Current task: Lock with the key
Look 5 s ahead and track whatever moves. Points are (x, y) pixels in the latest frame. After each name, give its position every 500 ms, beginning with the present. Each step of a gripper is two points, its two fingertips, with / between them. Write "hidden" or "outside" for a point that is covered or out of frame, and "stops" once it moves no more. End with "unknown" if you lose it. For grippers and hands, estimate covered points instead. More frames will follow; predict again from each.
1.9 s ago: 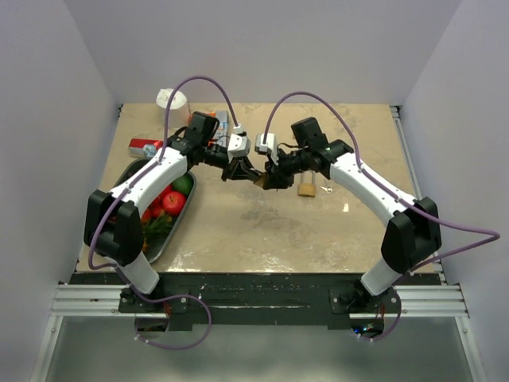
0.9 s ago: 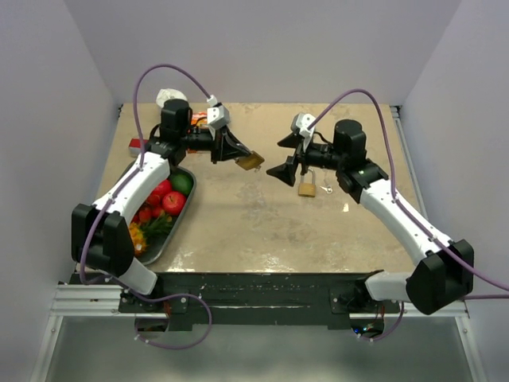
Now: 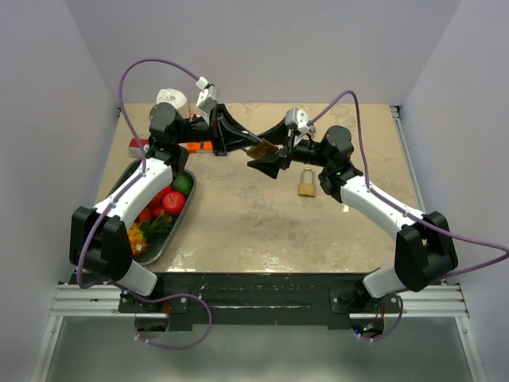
large brass padlock: (258, 148) (257, 142) (256, 136) (255, 135) (253, 136) (251, 155) (253, 166) (254, 169) (255, 168) (255, 166) (259, 166)
robot's left gripper: (258, 138)/(258, 140) (256, 132)/(256, 133) (254, 125)/(254, 127) (254, 123)/(254, 125) (252, 123)/(252, 127) (231, 126)/(233, 141) (242, 168)/(239, 181) (245, 179)/(245, 180) (248, 176)/(247, 178) (250, 175)/(250, 176) (258, 172)/(258, 173)
robot's right gripper: (248, 162)/(253, 139) (245, 157)/(250, 136) (247, 152)/(250, 139) (245, 147)/(248, 137) (245, 144)/(245, 140) (250, 164)/(251, 161) (254, 175)/(255, 172) (252, 181)/(252, 177) (252, 177)/(253, 174) (251, 177)/(251, 172) (254, 173)/(254, 169)

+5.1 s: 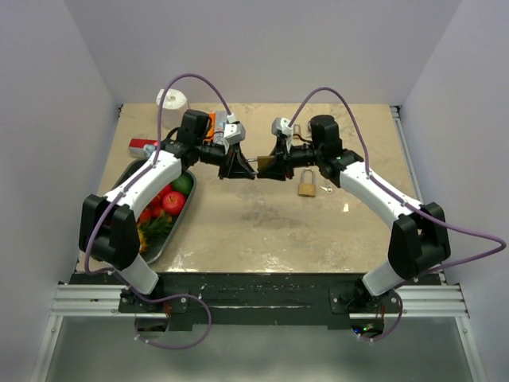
large brass padlock: (259, 166) (256, 169) (251, 172) (251, 173) (249, 174) (246, 177) (250, 190) (252, 191) (258, 188) (268, 187) (279, 186)
silver key: hidden (274, 170) (270, 174) (270, 174) (282, 176) (326, 204) (337, 225) (332, 228) stops
robot's left gripper: (257, 174)/(257, 176) (246, 177)/(246, 178) (243, 181)/(243, 182) (244, 182)/(243, 183) (242, 182)/(242, 184) (238, 183)/(238, 184) (241, 196)/(241, 198) (242, 196)/(242, 198) (242, 196)/(242, 198) (263, 193)/(263, 194) (270, 196)/(270, 197)
robot's right gripper: (255, 176)/(255, 171) (265, 186)/(265, 165) (275, 179)/(275, 168) (270, 177)/(271, 170) (282, 175)/(282, 175) (334, 204)/(334, 204) (342, 223)/(342, 223) (338, 227)/(338, 227) (336, 224)/(338, 216) (312, 190)/(320, 162) (283, 212)/(285, 182)

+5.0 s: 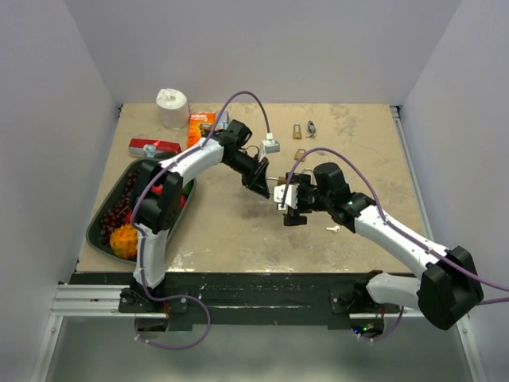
large brass padlock: (279, 186) hidden hidden (271, 234) stops
robot's left gripper: (270, 196)/(270, 196) (273, 197)/(273, 197) (271, 190)/(271, 190) (260, 182)/(263, 191) (243, 172)/(245, 191) (226, 175)/(233, 191) (223, 175)/(231, 190) (224, 199)/(226, 223) (263, 232)/(258, 240) (268, 243)/(261, 249) (268, 249)/(266, 251)
robot's right gripper: (284, 213)/(285, 183) (281, 196)/(283, 177) (287, 182)/(288, 178) (296, 194)/(309, 169) (309, 212)/(304, 182) (288, 227)/(266, 211) (288, 228)/(264, 216) (295, 226)/(272, 211) (305, 215)/(292, 190) (314, 215)/(311, 188) (314, 213)/(315, 185)

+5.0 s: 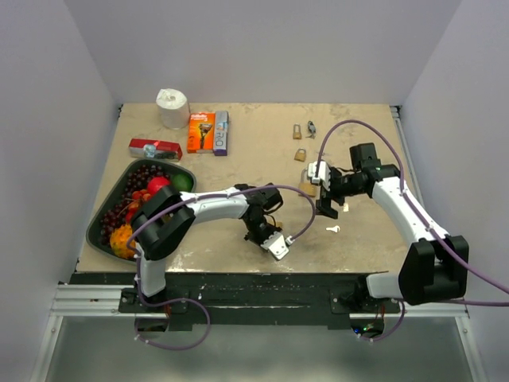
large brass padlock: (274, 233) (280, 219) (273, 214) (269, 212) (269, 211) (269, 209) (280, 189) (286, 178) (289, 176) hidden (307, 222)
robot's left gripper: (268, 249)/(266, 251) (278, 222)/(278, 223) (275, 186)/(275, 186) (261, 179)/(263, 196) (274, 203)/(270, 218) (269, 206)/(269, 207) (278, 177)/(279, 177) (285, 172)/(285, 173) (282, 171)/(286, 172) (250, 154)/(260, 155) (249, 158)/(258, 156)
robot's right gripper: (314, 212)/(316, 185) (309, 200)/(317, 176) (306, 202)/(317, 182) (305, 201)/(317, 182) (306, 201)/(318, 182) (306, 195)/(320, 176) (283, 194)/(298, 173) (280, 191)/(295, 171) (283, 192)/(296, 177) (298, 211)/(315, 207) (301, 230)/(320, 229)

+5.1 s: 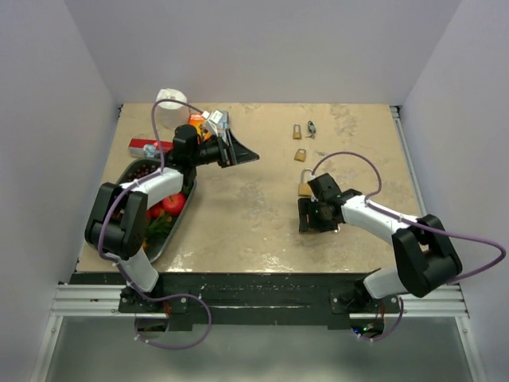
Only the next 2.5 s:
robot's left gripper: (248, 158)/(258, 156) (241, 159)/(250, 154) (237, 158)/(246, 153) (234, 161)/(246, 159) (207, 139)/(225, 144) (190, 135)/(212, 142)
robot's right gripper: (301, 230)/(319, 229) (296, 224)/(315, 224) (295, 231)/(319, 232) (294, 231)/(320, 232) (291, 163)/(319, 160) (307, 130)/(334, 127)

